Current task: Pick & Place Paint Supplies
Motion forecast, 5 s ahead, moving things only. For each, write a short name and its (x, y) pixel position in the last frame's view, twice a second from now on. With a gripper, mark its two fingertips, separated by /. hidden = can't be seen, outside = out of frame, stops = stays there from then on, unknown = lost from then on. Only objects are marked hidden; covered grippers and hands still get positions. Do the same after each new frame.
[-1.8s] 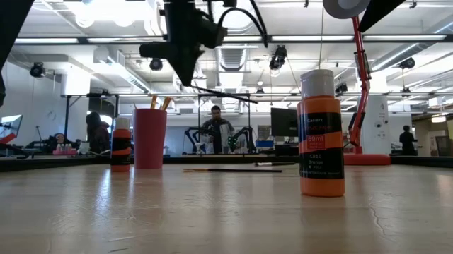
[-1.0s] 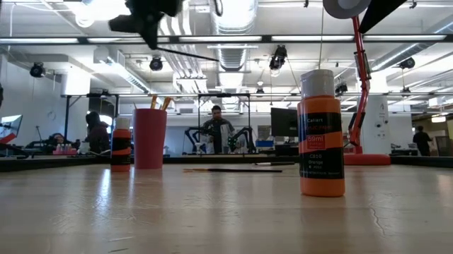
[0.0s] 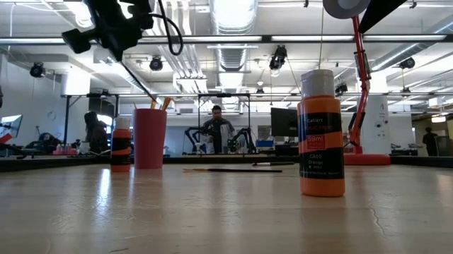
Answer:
thin black paintbrush: (136, 79) (142, 91) (144, 102) (146, 112) (151, 122) (152, 135) stops
robot's left gripper: (118, 59)/(118, 59) (133, 66)/(132, 66) (143, 73)/(143, 73) (145, 81)/(145, 81) (152, 87)/(150, 87) (161, 79)/(155, 81) (157, 53)/(150, 57) (163, 41)/(159, 47) (176, 39)/(175, 41) outside (175, 8)/outside

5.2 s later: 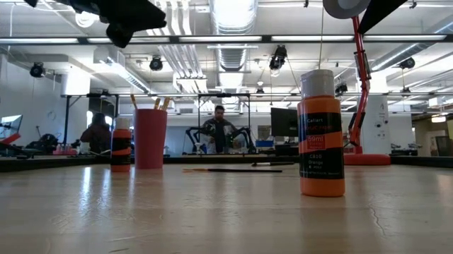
robot's left gripper: (166, 23)/(166, 16) (145, 12)/(146, 6) (130, 28)/(130, 23) (118, 54)/(118, 50) (116, 68)/(115, 67) (105, 104)/(107, 102) (101, 111)/(106, 108) (105, 105)/(109, 106) (107, 111)/(113, 111) (110, 117)/(117, 118) (117, 122)/(124, 124)

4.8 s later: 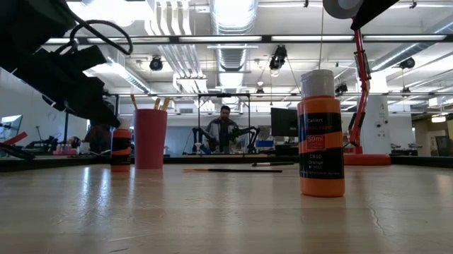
red-orange paint bottle: (121, 145) (121, 145) (124, 143) (145, 118) (189, 44) (223, 26) (266, 17) (282, 8) (281, 3) (277, 2) (274, 2)
robot's left gripper: (112, 121)/(118, 124) (120, 125)/(127, 128) (122, 125)/(127, 127) (152, 98)/(153, 95) (198, 26)/(192, 14) (235, 14)/(224, 0) outside outside outside outside outside
robot's right gripper: (354, 30)/(355, 30) (354, 30)/(355, 30) (354, 30)/(355, 29) (347, 26)/(348, 26) outside outside outside outside outside outside outside

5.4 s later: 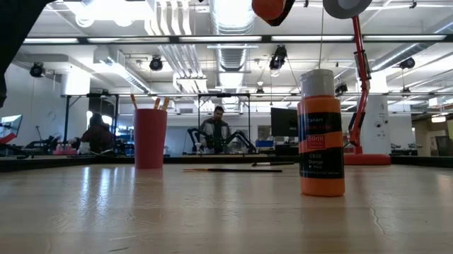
red-orange paint bottle: (271, 1) (271, 1) (269, 1) (266, 0) (267, 0) (269, 1) (270, 1) (276, 1) (287, 1) (285, 2) (282, 2)

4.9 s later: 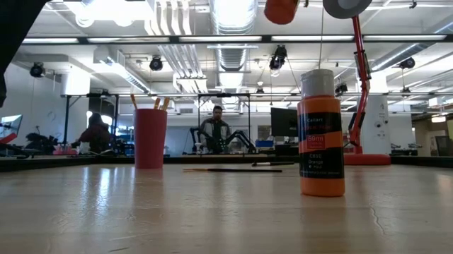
red-orange paint bottle: (283, 2) (284, 2) (327, 3) (381, 2) hidden hidden hidden hidden hidden hidden hidden
robot's left gripper: outside outside (258, 30)/(251, 8) (231, 35)/(230, 20) (221, 25)/(226, 10) (225, 14)/(232, 1) (224, 17)/(233, 5) (223, 19)/(233, 6) stops

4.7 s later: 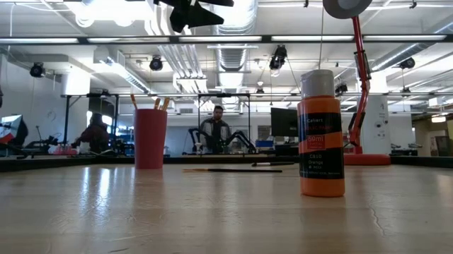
robot's left gripper: (223, 20)/(233, 3) (223, 20)/(233, 3) (223, 20)/(233, 4) (223, 20)/(233, 4) (223, 20)/(233, 3) (223, 20)/(233, 3) (223, 20)/(233, 3) (223, 20)/(233, 3) (224, 23)/(232, 6) (229, 17)/(231, 6) (253, 61)/(264, 58)

